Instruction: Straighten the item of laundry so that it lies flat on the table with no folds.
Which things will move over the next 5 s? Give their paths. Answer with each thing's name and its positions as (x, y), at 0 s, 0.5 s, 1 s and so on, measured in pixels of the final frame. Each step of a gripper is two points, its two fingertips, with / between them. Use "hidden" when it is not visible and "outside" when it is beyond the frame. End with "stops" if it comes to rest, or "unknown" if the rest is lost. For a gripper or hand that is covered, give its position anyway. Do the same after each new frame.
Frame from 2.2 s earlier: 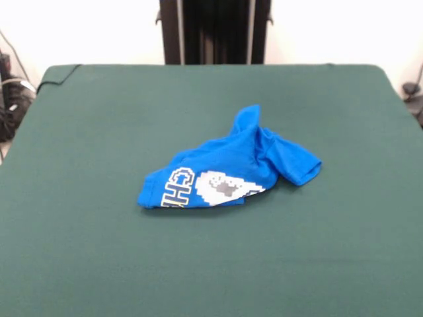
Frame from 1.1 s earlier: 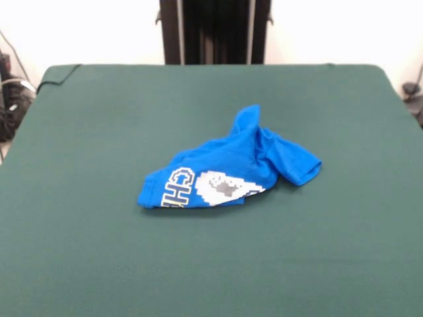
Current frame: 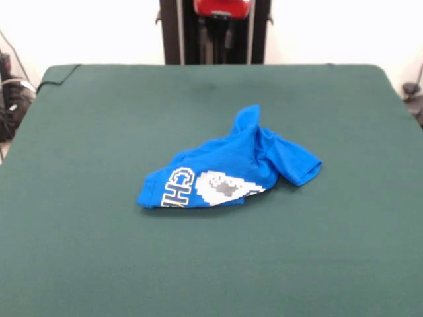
gripper: (226, 45)/(207, 43) (243, 61)/(225, 61) (248, 65)/(230, 65) (256, 73)/(237, 72) (260, 83)/(239, 81) (268, 90)/(247, 88) (267, 96)/(246, 94) (271, 103)/(249, 101) (283, 113)/(260, 112) (287, 118)/(263, 116) (288, 124)/(263, 122)

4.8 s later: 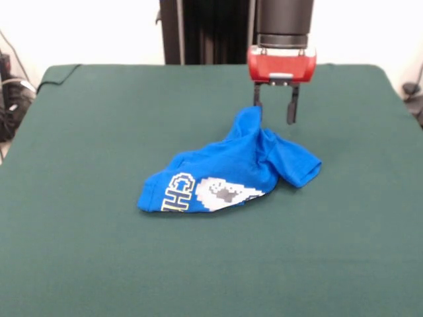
blue printed T-shirt: (231, 170) (230, 171) (230, 172) (229, 172) (229, 172) (230, 172) (230, 171) (230, 160) (241, 121) (242, 100) (239, 97)
gripper: (288, 122)/(263, 121) (289, 126)/(263, 124) (289, 128)/(263, 127) (280, 131)/(254, 130) (279, 134)/(253, 132) (274, 133)/(274, 133) (267, 135)/(267, 135) (266, 125)/(266, 125) (257, 82)/(257, 82) (238, 65)/(238, 65) (221, 72)/(216, 68)

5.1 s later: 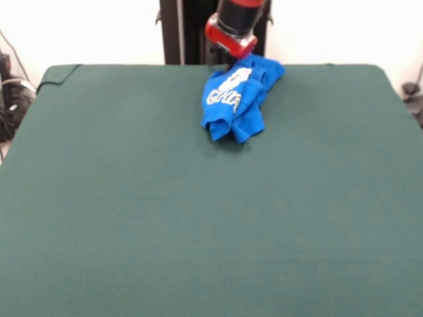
blue printed T-shirt: (239, 96) (239, 97) (241, 100) (243, 112) stops
gripper: (221, 72)/(215, 68) (222, 74)/(208, 64) (231, 77)/(216, 68) (240, 89)/(223, 81) (253, 72)/(235, 64) (243, 70)/(224, 62) (233, 36)/(214, 26) (230, 37)/(210, 26) (225, 40)/(206, 29) (212, 53)/(191, 42) (216, 68)/(195, 58)

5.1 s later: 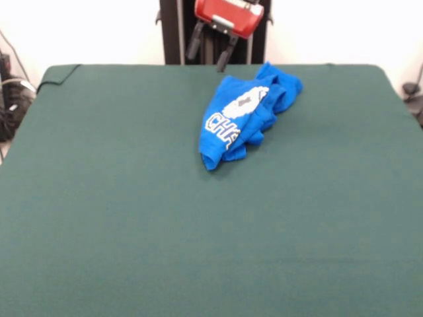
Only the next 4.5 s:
gripper: (216, 69)/(195, 60) (220, 75)/(199, 66) (228, 78)/(206, 70) (243, 90)/(219, 82) (258, 99)/(234, 93) (261, 114)/(237, 108) (261, 127)/(238, 122) (263, 136)/(241, 132) (295, 132)/(270, 130) (335, 111)/(309, 109)

